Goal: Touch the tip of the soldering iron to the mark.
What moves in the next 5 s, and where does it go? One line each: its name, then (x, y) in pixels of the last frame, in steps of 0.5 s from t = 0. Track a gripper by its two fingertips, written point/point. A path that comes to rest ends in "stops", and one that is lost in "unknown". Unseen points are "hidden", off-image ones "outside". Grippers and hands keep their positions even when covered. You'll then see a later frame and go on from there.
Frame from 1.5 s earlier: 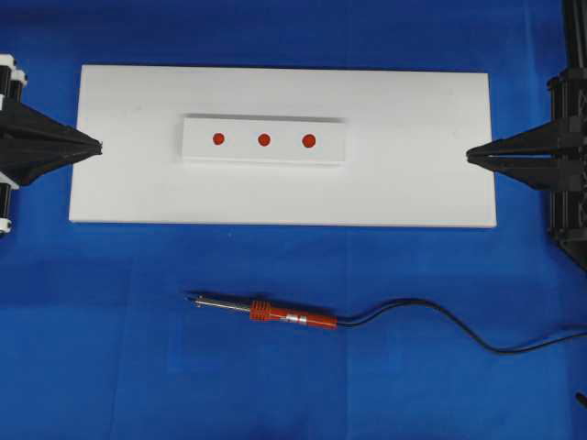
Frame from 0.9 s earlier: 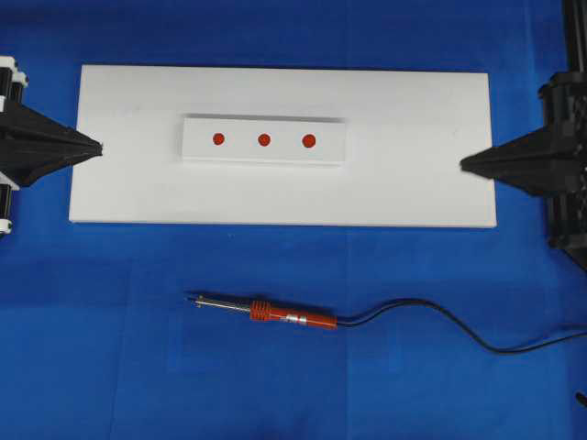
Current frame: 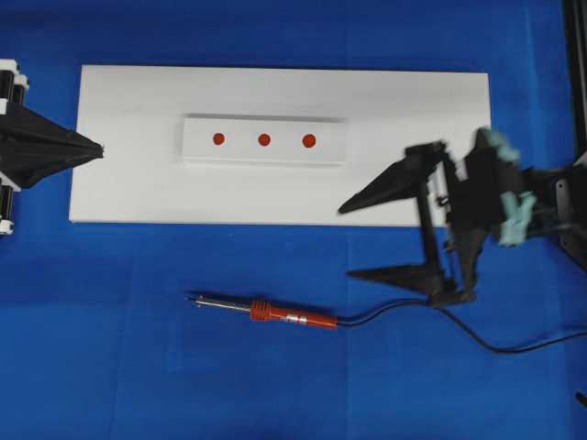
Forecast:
red-handled soldering iron: (262, 312) (262, 312) (262, 312) (262, 312) (263, 303) (271, 297) (284, 271) (291, 256) (296, 157) (294, 92) (307, 107)
robot's right gripper: (356, 280)/(347, 208) (290, 324)/(291, 261) (273, 338)/(285, 284) (272, 335)/(283, 296) (279, 319)/(281, 312) (284, 308)/(285, 300) (305, 280)/(304, 271) (308, 264)/(308, 255) (313, 167)/(313, 158) (308, 103)/(309, 94) (316, 110)/(317, 101)

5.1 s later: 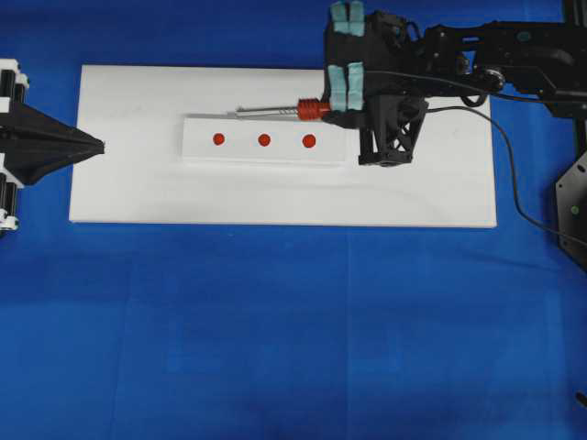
red-handled soldering iron: (310, 110) (312, 111) (314, 112) (309, 117) (300, 123) (293, 129) (293, 132) (293, 134) (293, 134) (293, 134) (290, 117)
robot's right gripper: (323, 117)/(323, 109) (331, 122)/(331, 114) (329, 121)/(330, 113) (329, 121)/(329, 113) (318, 128)/(318, 120) (304, 135)/(305, 128) (305, 138)/(305, 131) (305, 139)/(305, 132) (305, 139)/(305, 132) (305, 139)/(306, 132) (303, 133)/(304, 125)

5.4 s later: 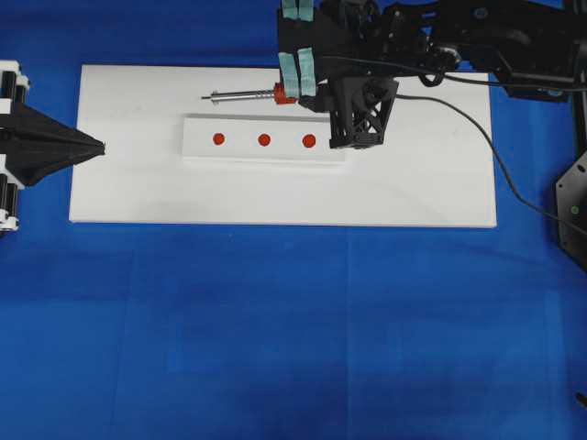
red-handled soldering iron: (286, 93) (300, 90) (349, 100) (351, 100) (350, 102) (346, 114) (342, 125) (339, 132) stops
robot's right gripper: (299, 102)/(300, 93) (313, 99)/(314, 91) (364, 110)/(364, 101) (366, 110)/(366, 102) (366, 110)/(366, 102) (363, 119)/(363, 111) (355, 134)/(355, 127) (353, 141)/(354, 134) stops

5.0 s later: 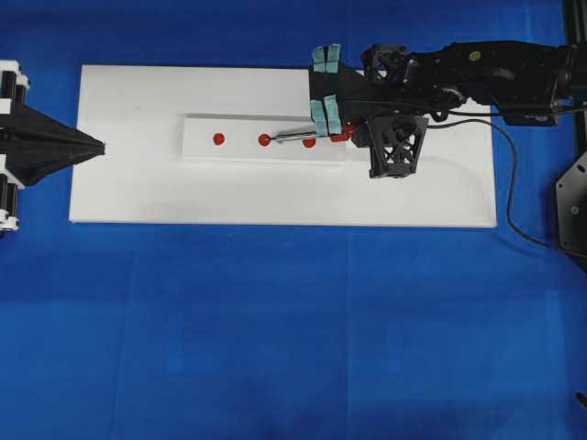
red-handled soldering iron: (339, 134) (338, 112) (337, 95) (373, 98) (402, 101) (400, 106) (398, 112) (388, 128) (386, 136) stops
robot's right gripper: (353, 141)/(354, 134) (349, 121)/(350, 113) (350, 104)/(350, 96) (383, 105)/(383, 97) (418, 111)/(419, 102) (418, 111)/(418, 102) (414, 118)/(415, 110) (399, 139)/(400, 132) (399, 146)/(400, 139) stops

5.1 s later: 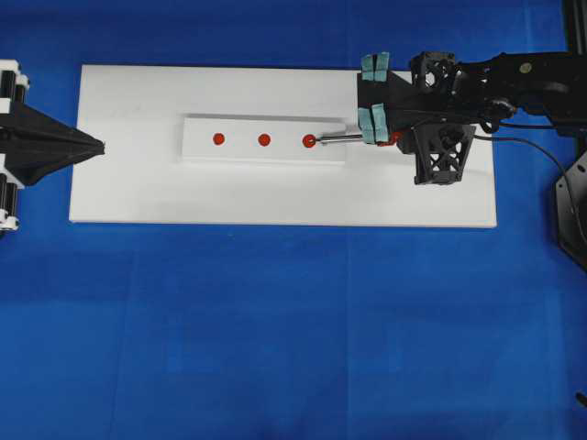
red-handled soldering iron: (386, 137) (389, 129) (396, 106) (399, 159) (401, 213) (404, 267) (360, 285) (289, 291) (260, 297) (260, 307) (260, 317)
robot's right gripper: (399, 147)/(399, 140) (399, 147)/(399, 139) (411, 117)/(411, 109) (417, 108)/(418, 99) (421, 185)/(422, 176) (427, 274)/(429, 265) (393, 293)/(394, 284) (294, 304)/(295, 294) (276, 307)/(278, 298) (275, 326)/(275, 319) (272, 329)/(273, 321)

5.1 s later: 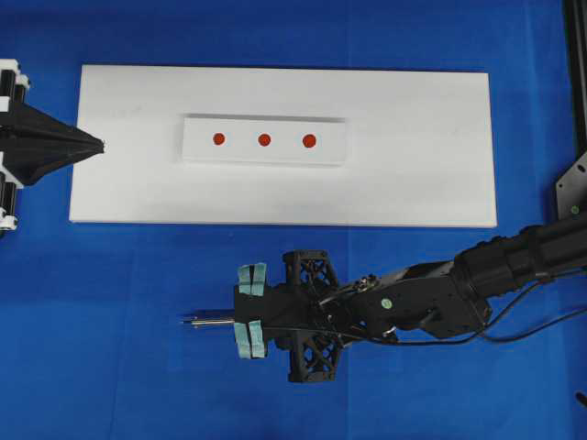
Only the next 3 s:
robot's right gripper: (272, 329)/(272, 321) (270, 351)/(275, 297) (284, 333)/(292, 272) (298, 270)/(310, 209) (317, 163)/(336, 106) (432, 148)/(451, 86) (517, 154)/(532, 94)

